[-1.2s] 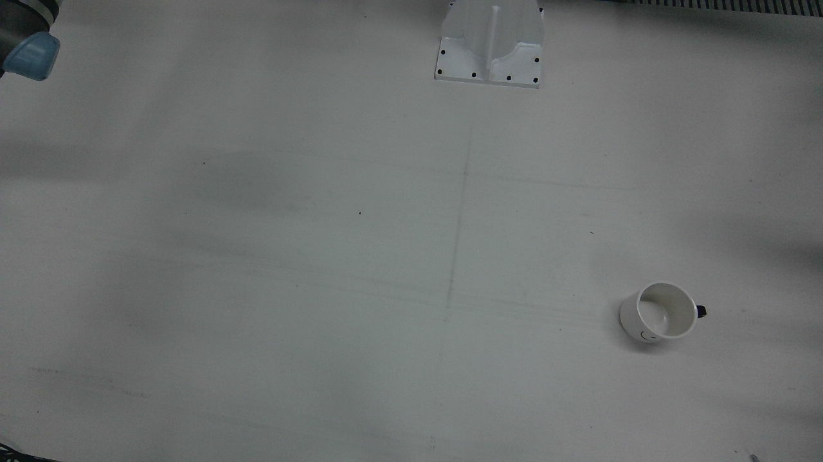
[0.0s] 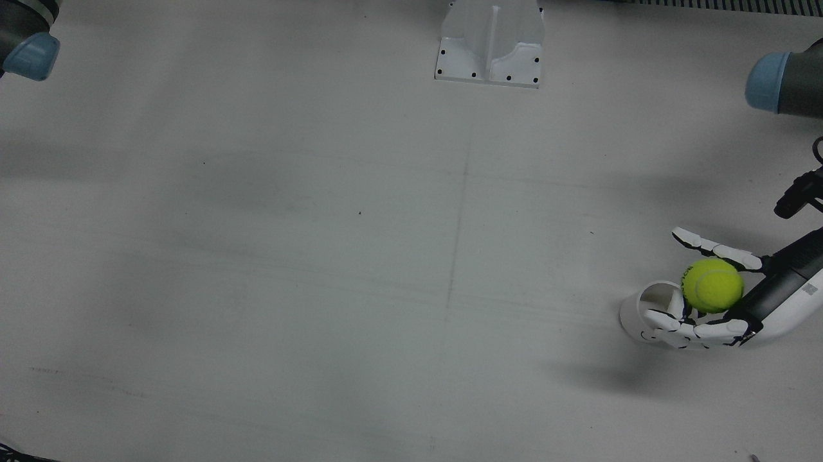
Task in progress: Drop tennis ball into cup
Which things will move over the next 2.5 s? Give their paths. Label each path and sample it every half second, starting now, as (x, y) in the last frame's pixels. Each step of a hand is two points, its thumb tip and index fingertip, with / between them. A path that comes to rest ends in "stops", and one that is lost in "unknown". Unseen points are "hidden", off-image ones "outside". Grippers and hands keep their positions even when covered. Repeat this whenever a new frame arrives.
yellow tennis ball: (712, 285) (686, 300) (660, 315) (655, 318) stops
five-fingered robot hand: (675, 232)/(647, 313) (674, 229)/(653, 341) (674, 226)/(659, 369) (730, 206)/(677, 381) outside outside

